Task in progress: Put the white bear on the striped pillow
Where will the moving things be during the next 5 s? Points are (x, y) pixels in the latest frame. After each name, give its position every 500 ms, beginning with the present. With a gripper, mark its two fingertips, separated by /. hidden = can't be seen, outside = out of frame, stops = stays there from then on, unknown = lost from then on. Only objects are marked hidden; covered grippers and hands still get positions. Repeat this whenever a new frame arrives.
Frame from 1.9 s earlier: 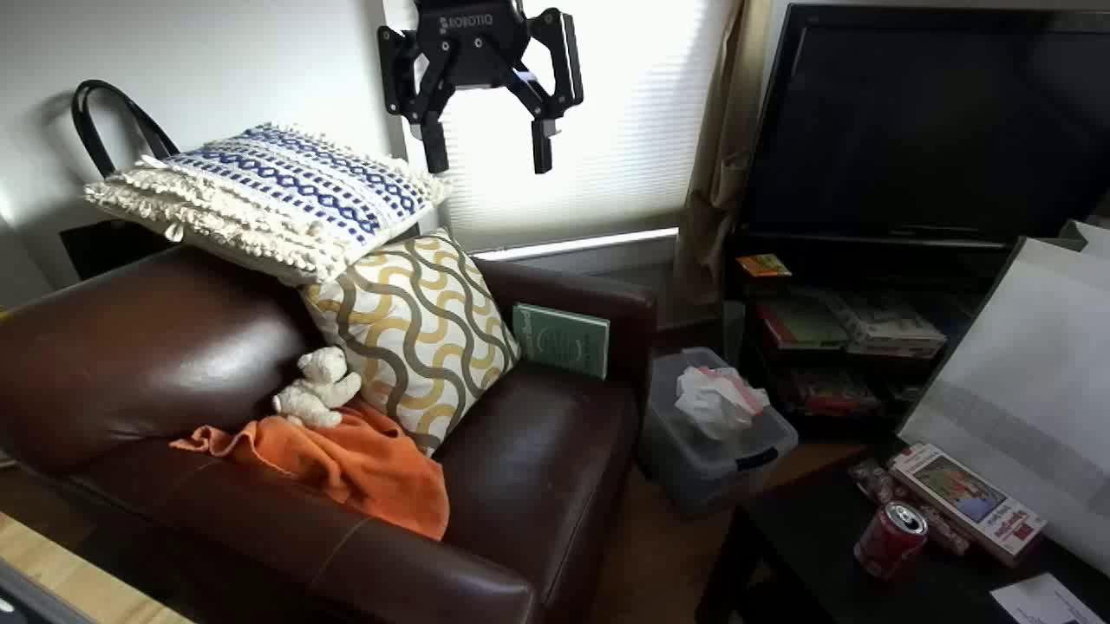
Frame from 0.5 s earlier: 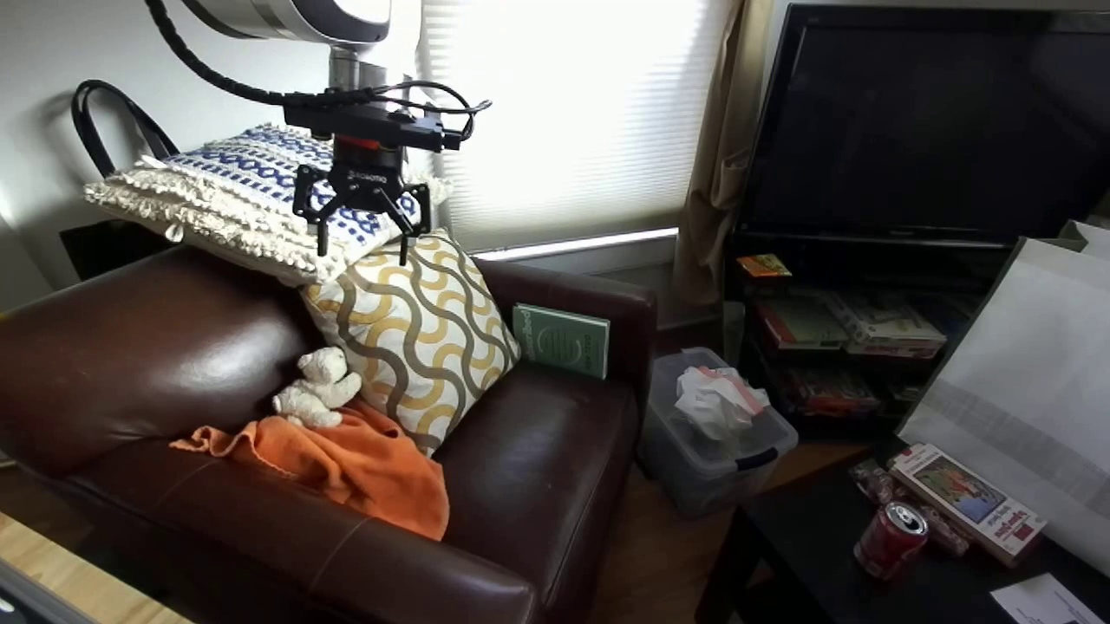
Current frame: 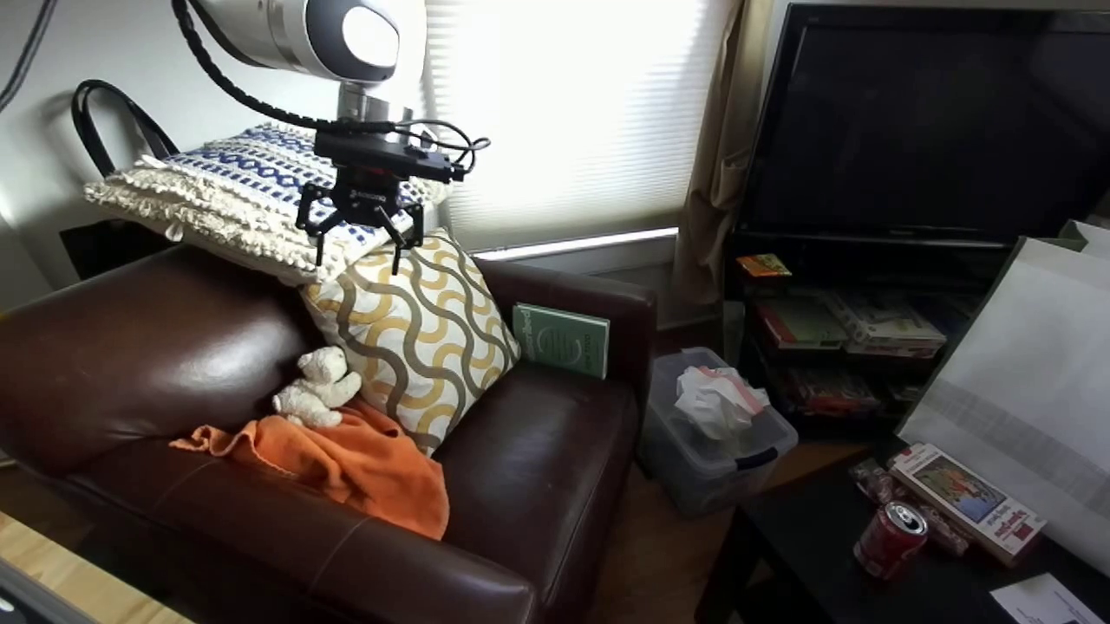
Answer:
white teddy bear: (317, 388) (317, 388) (317, 388) (317, 388) (317, 388) (317, 388) (316, 390) (307, 391) (308, 385) (319, 373) (342, 326)
gripper: (391, 275)/(322, 266) (361, 333)/(307, 325) (350, 347)/(299, 335) (331, 356)/(279, 339) (335, 373)/(287, 352) (348, 375)/(308, 352) (335, 367)/(316, 357) (318, 367)/(313, 363) (299, 357)/(296, 353) (301, 349)/(298, 345) (322, 292)/(319, 289)

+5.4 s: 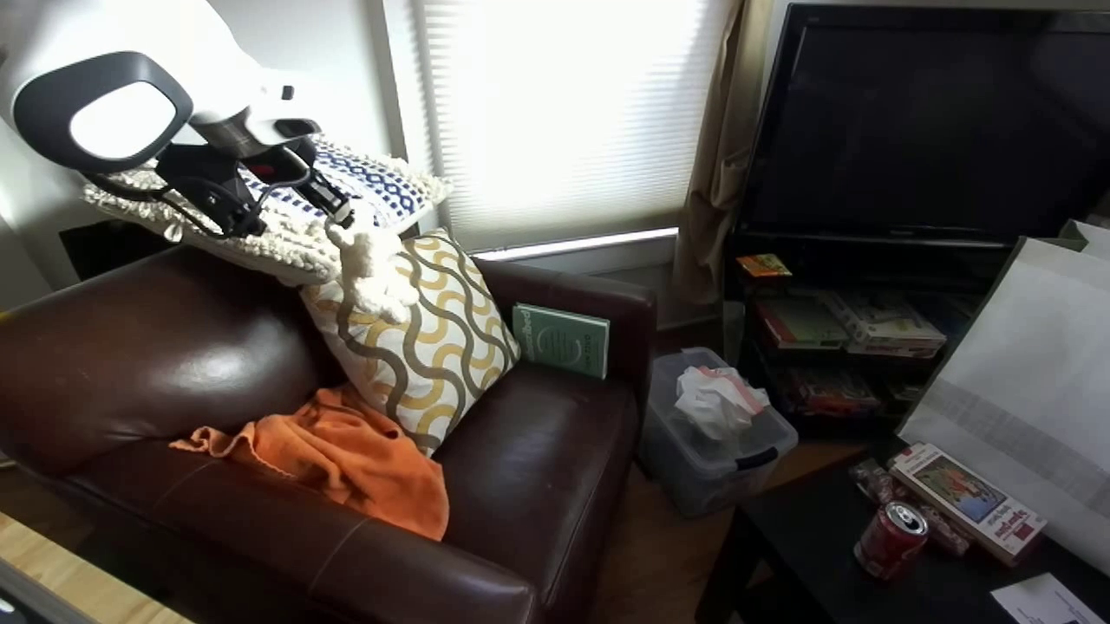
white teddy bear: (369, 263) (317, 194) (264, 125) (218, 69) (172, 16) (201, 27) (240, 51) (245, 102) (233, 100) (237, 99) (250, 109)
gripper: (347, 226)/(343, 223) (249, 118)/(243, 116) (230, 72)/(223, 71) (220, 34)/(213, 32) outside outside outside (241, 59)/(236, 54) (233, 63)/(229, 58) (249, 52)/(246, 47) (259, 67)/(257, 61)

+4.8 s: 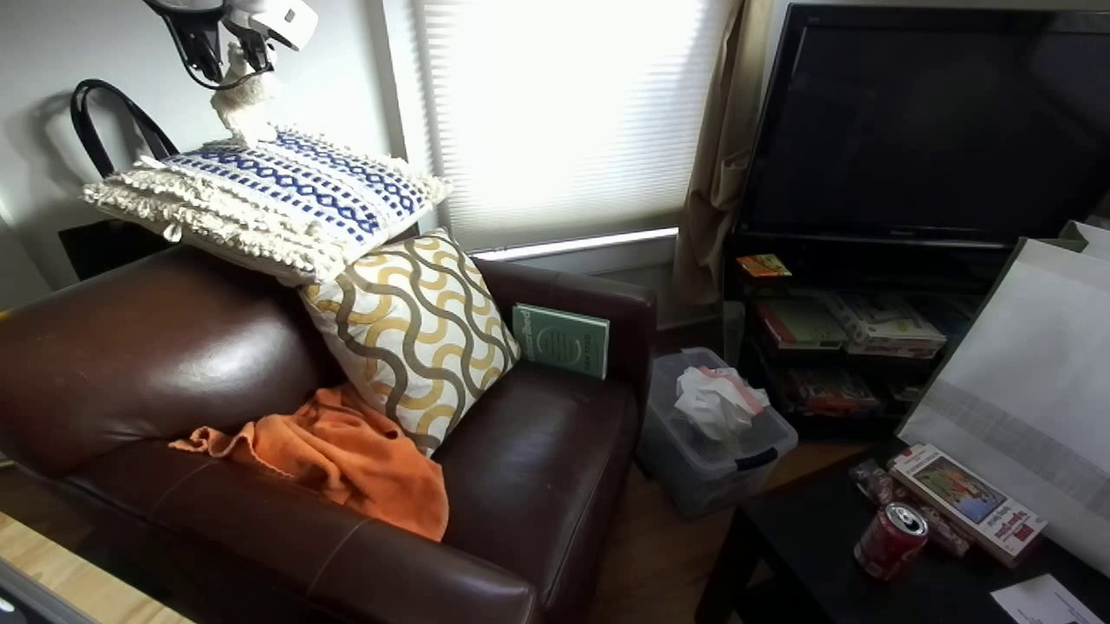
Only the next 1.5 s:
white teddy bear: (245, 102) (258, 120) (284, 133) (302, 142)
gripper: (252, 60)/(250, 54) (276, 95)/(273, 85) (306, 144)/(296, 112) (299, 116)/(272, 83)

